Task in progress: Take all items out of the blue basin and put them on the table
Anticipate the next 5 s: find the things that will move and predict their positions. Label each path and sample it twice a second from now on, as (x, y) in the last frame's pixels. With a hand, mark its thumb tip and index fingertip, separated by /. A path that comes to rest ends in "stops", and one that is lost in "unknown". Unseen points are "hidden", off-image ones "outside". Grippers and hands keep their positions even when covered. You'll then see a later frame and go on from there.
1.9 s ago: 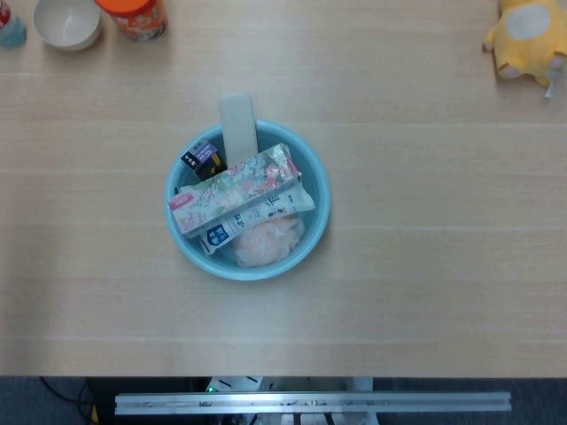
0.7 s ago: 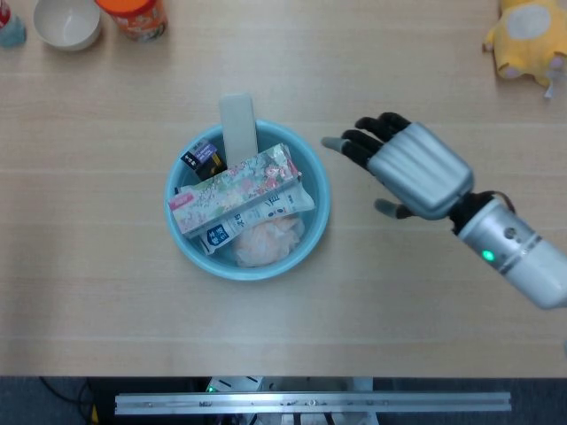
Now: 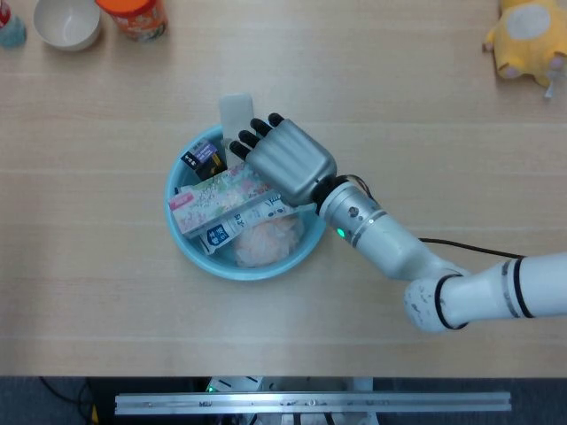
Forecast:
floral box: (234, 189) (234, 189) (280, 151) (429, 147) (478, 166) (471, 178) stops
left robot hand: outside outside outside (29, 219)/(35, 172) (28, 221)/(34, 174) (43, 222)/(51, 176) (102, 213)/(119, 168) (147, 196)/(164, 143) (180, 183)/(191, 130) (204, 178)/(201, 131) (210, 180)/(206, 134)
right robot hand: (283, 198)/(224, 143) (277, 195)/(239, 159) (330, 162)/(302, 120) (477, 168)/(458, 120) (532, 191)/(503, 121) (532, 192)/(498, 103) outside outside outside outside outside

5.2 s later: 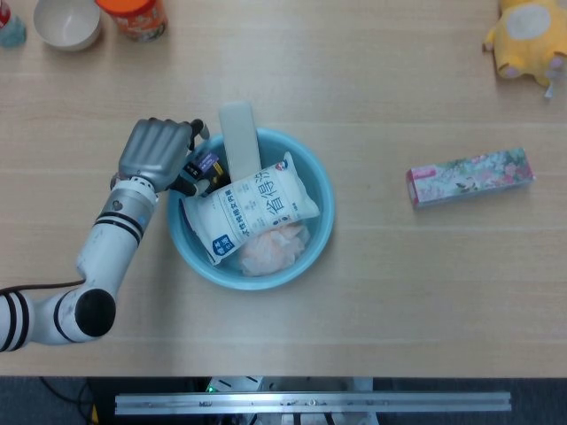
small black and purple box: (208, 172) (206, 173) (207, 174) (208, 177) (209, 179) (210, 181) (207, 176) (185, 155) (121, 117) (111, 128) (114, 141)
left robot hand: (206, 183)/(206, 136) (201, 185)/(209, 136) (205, 189)/(217, 142) (211, 193)/(221, 150) (212, 195)/(218, 159) (213, 196)/(217, 165) (208, 189)/(213, 160) (181, 166)/(185, 134) (119, 127)/(117, 95) (111, 130)/(110, 87) (121, 127)/(126, 56)

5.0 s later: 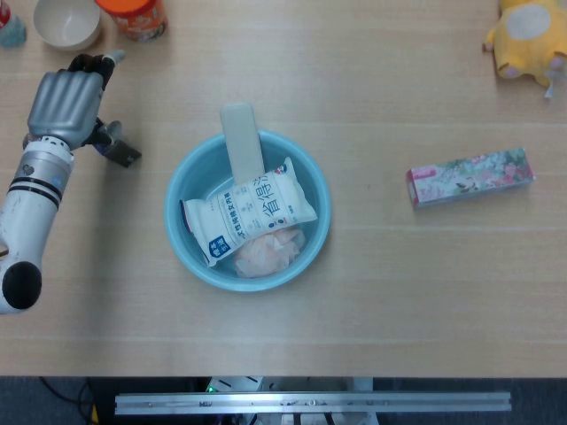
long white case: (244, 153) (244, 153) (244, 153) (244, 153) (244, 152) (240, 156) (234, 142) (200, 96) (162, 82) (166, 115) (171, 120)
left robot hand: (117, 126)/(121, 55) (178, 142)/(190, 71) (218, 149)/(238, 87) (227, 140)/(244, 83) (240, 140)/(255, 98) (237, 141)/(245, 116) (224, 128)/(230, 105) (179, 82)/(182, 57) (137, 66)/(134, 40) (144, 98)/(145, 53) (167, 150)/(179, 87)

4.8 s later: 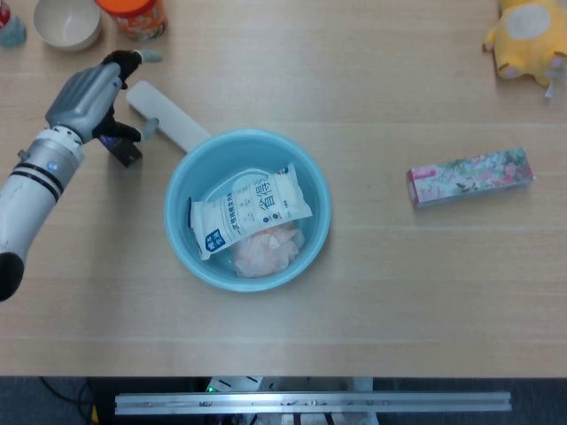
blue basin: (247, 210) (247, 210) (247, 210) (247, 210) (247, 210) (247, 210) (237, 198) (234, 195) stops
long white case: (171, 120) (171, 120) (171, 120) (171, 120) (171, 120) (171, 120) (167, 110) (167, 107) stops
white packet with blue print: (249, 210) (249, 210) (249, 210) (249, 210) (249, 210) (247, 209) (236, 197) (235, 195) stops
pink bath pouf: (267, 247) (267, 247) (267, 247) (267, 247) (267, 247) (266, 247) (247, 236) (243, 233) stops
left robot hand: (155, 121)/(159, 58) (192, 206)/(218, 147) (233, 241)/(266, 186) (241, 257)/(276, 194) (245, 255)/(282, 191) (238, 245)/(276, 187) (214, 227)/(254, 170) (220, 233)/(257, 178) (230, 225)/(262, 173) (226, 228)/(255, 178) (225, 222)/(250, 176)

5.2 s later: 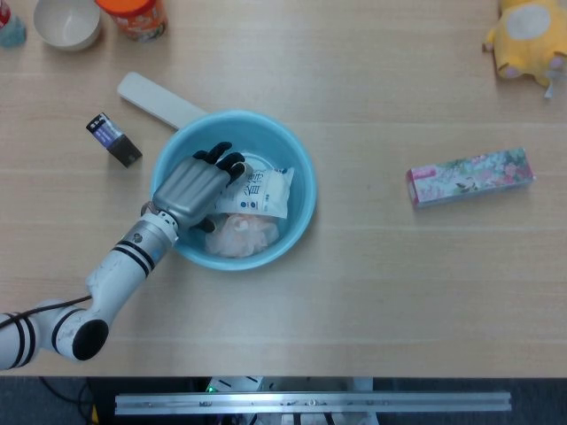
blue basin: (234, 189) (233, 186) (240, 182) (246, 180) stops
white packet with blue print: (235, 190) (235, 185) (242, 178) (247, 178) (245, 169) (231, 128) (223, 89) (225, 73) (226, 63) stops
pink bath pouf: (241, 228) (238, 224) (241, 219) (246, 216) stops
left robot hand: (225, 218)/(249, 174) (223, 209)/(243, 174) (228, 197)/(245, 169) (236, 192)/(248, 167) (232, 182)/(241, 157) (217, 144)/(222, 116) (205, 116)/(212, 77) (199, 117)/(213, 61) (210, 179)/(235, 135) (229, 221)/(261, 180) (237, 227)/(270, 189)

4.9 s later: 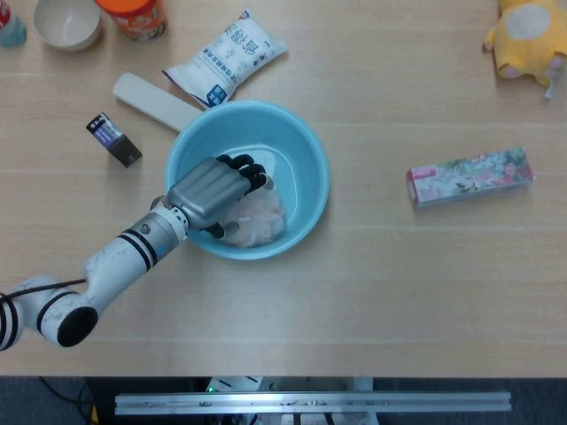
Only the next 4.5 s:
blue basin: (247, 180) (247, 180) (242, 191) stops
pink bath pouf: (247, 214) (248, 216) (245, 228) (238, 209) (228, 147) (215, 77) (283, 44) (367, 65) (361, 58) (361, 58)
left robot hand: (237, 226)/(270, 187) (240, 234)/(268, 200) (247, 235)/(260, 218) (241, 206)/(251, 187) (226, 145)/(234, 120) (198, 87)/(203, 52) (180, 109)/(186, 37) (113, 163)/(119, 101) (24, 203)/(18, 144) outside

